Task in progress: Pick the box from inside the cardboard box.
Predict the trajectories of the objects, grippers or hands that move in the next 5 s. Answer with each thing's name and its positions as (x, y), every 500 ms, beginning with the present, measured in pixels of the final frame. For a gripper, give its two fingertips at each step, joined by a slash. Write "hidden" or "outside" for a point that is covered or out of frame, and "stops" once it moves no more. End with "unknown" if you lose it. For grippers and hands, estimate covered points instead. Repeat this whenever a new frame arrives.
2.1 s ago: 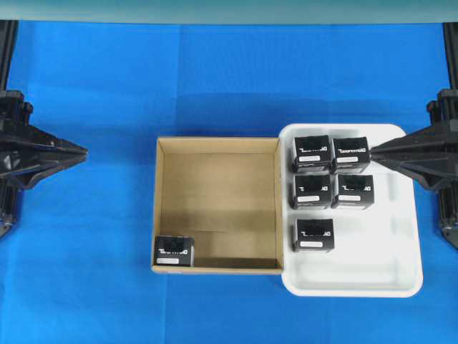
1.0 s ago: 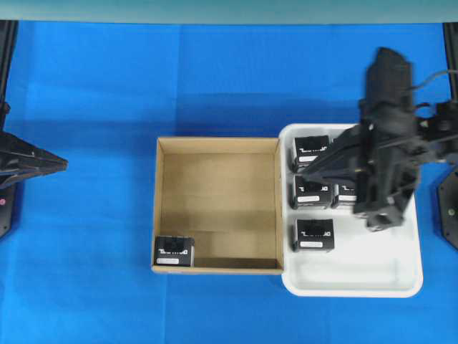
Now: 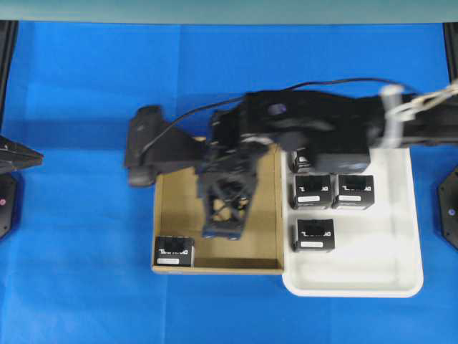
small black box with white label: (174, 252) (174, 252) (174, 252) (174, 252) (174, 252) (174, 252) (174, 246) (175, 236) (176, 214) (176, 201) (176, 201)
robot's left gripper: (12, 148)/(12, 148) (12, 149)/(12, 149) (13, 149)/(13, 149) (13, 149)/(13, 149) (13, 149)/(13, 149) (14, 149)/(14, 149) (15, 150)/(15, 150) (17, 151)/(17, 151) stops
robot's right gripper: (206, 199)/(206, 199) (183, 198)/(183, 195) (172, 241)/(173, 191) (178, 246)/(184, 200) (173, 258)/(179, 215) (173, 264)/(179, 222) (174, 257)/(181, 216) (171, 238)/(180, 197) (170, 207)/(182, 169) (165, 199)/(178, 162) (154, 193)/(164, 151)

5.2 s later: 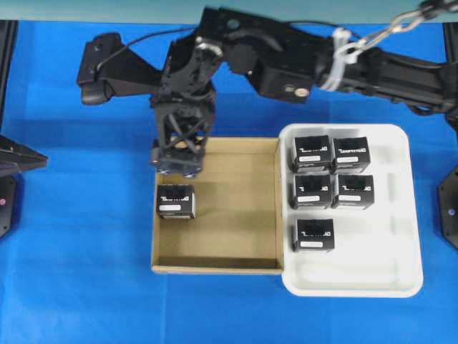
small black box with white label: (176, 201) (176, 201) (176, 201) (176, 201) (176, 201) (176, 201) (177, 201) (177, 201) (177, 198) (180, 179) (207, 149)
robot's right gripper: (159, 179)/(163, 129) (169, 158)/(170, 99) (168, 170)/(168, 111) (170, 207)/(170, 156) (167, 216)/(167, 168) (171, 223)/(171, 177) (171, 225)/(173, 180) (172, 225)/(174, 182) (172, 222)/(173, 195) (174, 201)/(175, 170) (195, 171)/(194, 134)

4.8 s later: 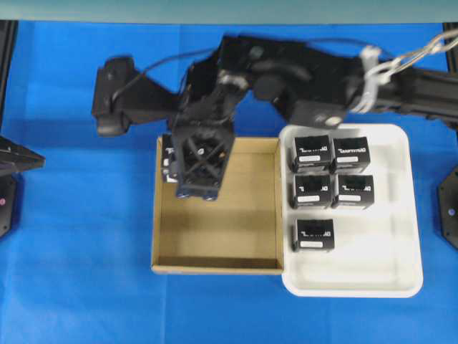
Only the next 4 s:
small black box with white label: (184, 159) (235, 137) (333, 157) (386, 197) (385, 222) (370, 231) (361, 234) stops
robot's right gripper: (179, 182)/(179, 147) (227, 164)/(226, 124) (335, 180)/(336, 142) (389, 214)/(388, 179) (385, 244)/(383, 212) (364, 249)/(362, 219) (358, 253)/(357, 224) (353, 254)/(352, 225) (349, 264)/(348, 219)

